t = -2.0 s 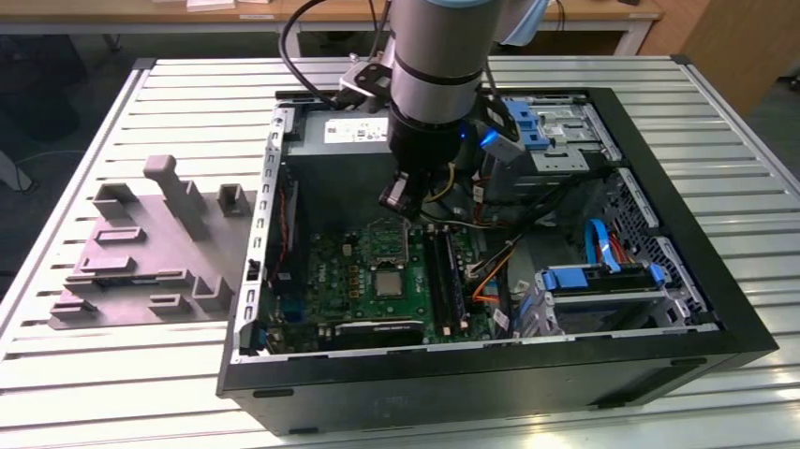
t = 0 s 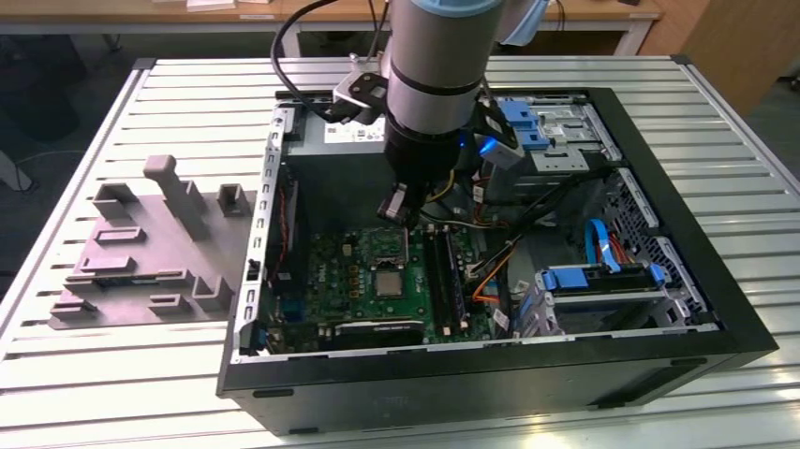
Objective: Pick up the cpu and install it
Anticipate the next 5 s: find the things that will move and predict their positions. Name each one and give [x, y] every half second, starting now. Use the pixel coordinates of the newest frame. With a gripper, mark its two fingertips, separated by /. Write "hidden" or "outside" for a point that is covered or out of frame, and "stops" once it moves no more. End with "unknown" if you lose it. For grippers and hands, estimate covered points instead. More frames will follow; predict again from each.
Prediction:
metal CPU socket retention bracket: [386, 244] [386, 245] [386, 246] [386, 247] [386, 248] [386, 249] [386, 251] [388, 272] [389, 284] stops
gripper: [411, 228]/[410, 228] [411, 228]/[410, 228] [411, 230]/[411, 230] [411, 232]/[411, 232] [411, 234]/[411, 234] [412, 236]/[411, 236] [412, 240]/[412, 240] [412, 243]/[412, 244] [411, 251]/[411, 251] stops

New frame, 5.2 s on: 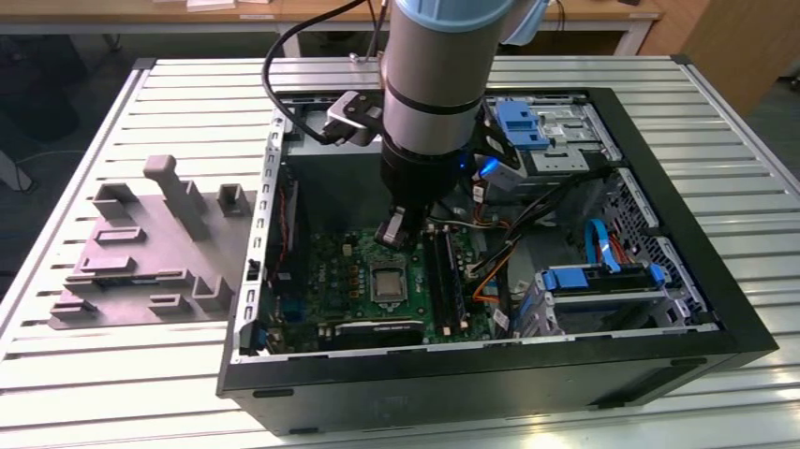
gripper: [410, 252]/[409, 252] [410, 252]/[409, 252] [409, 244]/[409, 244] [411, 243]/[411, 243] [417, 240]/[417, 240] [421, 237]/[421, 238] [422, 237]/[422, 237] [424, 234]/[423, 234] [425, 229]/[424, 230] stops

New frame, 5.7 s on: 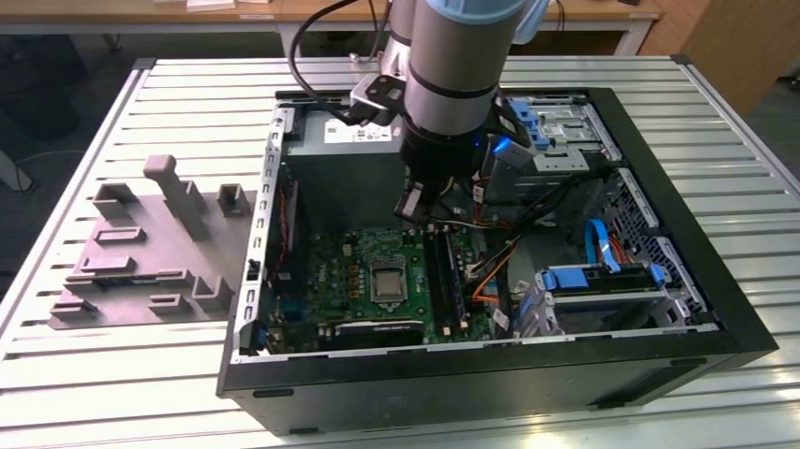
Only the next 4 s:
gripper: [423, 224]/[423, 224] [422, 225]/[422, 225] [422, 226]/[422, 226] [421, 229]/[421, 230] [420, 231]/[419, 232] [419, 236]/[419, 237] [419, 241]/[419, 242] stops

